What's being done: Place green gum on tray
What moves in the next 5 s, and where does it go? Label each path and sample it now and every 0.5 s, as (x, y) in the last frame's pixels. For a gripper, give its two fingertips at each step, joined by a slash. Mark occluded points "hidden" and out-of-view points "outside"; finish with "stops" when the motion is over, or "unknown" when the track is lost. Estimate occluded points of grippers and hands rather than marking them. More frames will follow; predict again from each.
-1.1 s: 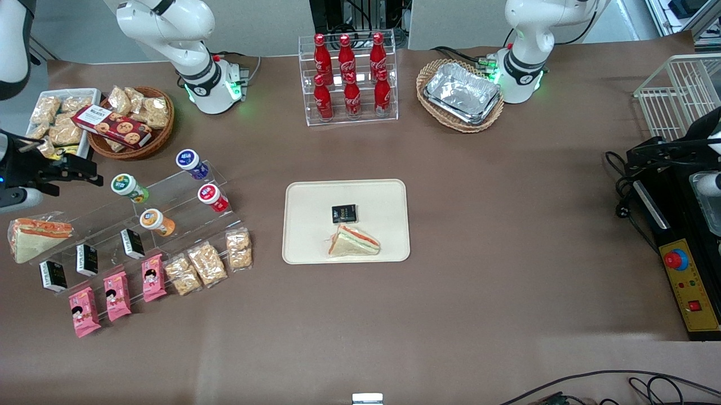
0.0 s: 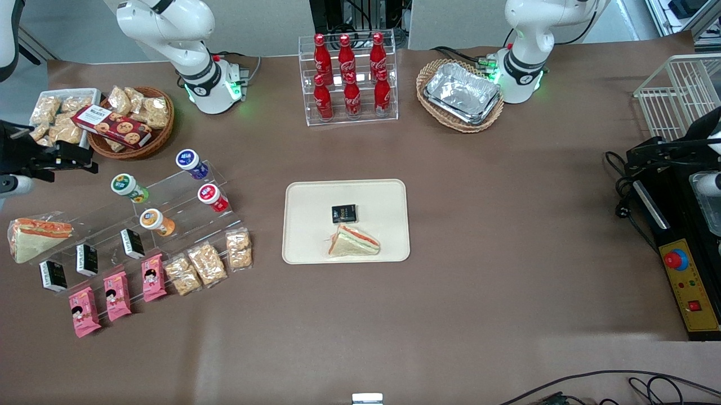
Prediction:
green gum bottle with white lid: (130, 188) (130, 188) (130, 188) (130, 188) (126, 187) (115, 185) (104, 183) (118, 176) (160, 170) (231, 184) (272, 195)
gripper: (57, 177)/(96, 169) (68, 161)/(106, 155) (82, 166)/(116, 161) (99, 174)/(131, 169) (107, 182)/(138, 178) (117, 185)/(135, 182) (103, 185)/(123, 182) (74, 166)/(95, 162) (150, 159)/(172, 157) (226, 174)/(247, 174) (264, 187)/(282, 187)

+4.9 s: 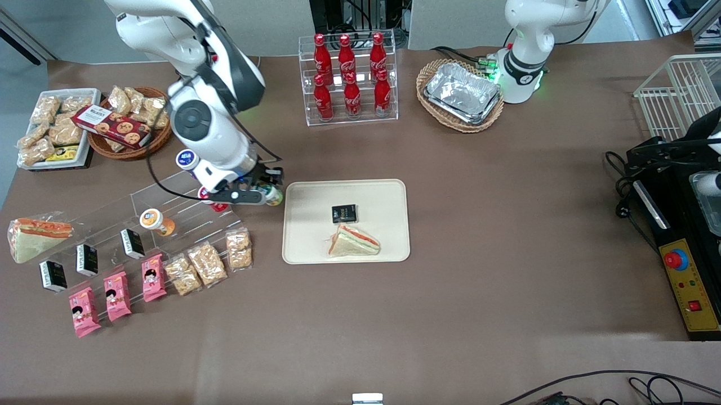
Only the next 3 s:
green gum bottle with white lid: (269, 195) (292, 200) (303, 201) stops
gripper: (260, 185)/(279, 186) (285, 192)/(303, 192) (299, 196)/(316, 197) (294, 195)/(320, 198) (277, 202)/(306, 205) (203, 208)/(235, 212) (125, 198)/(160, 201)

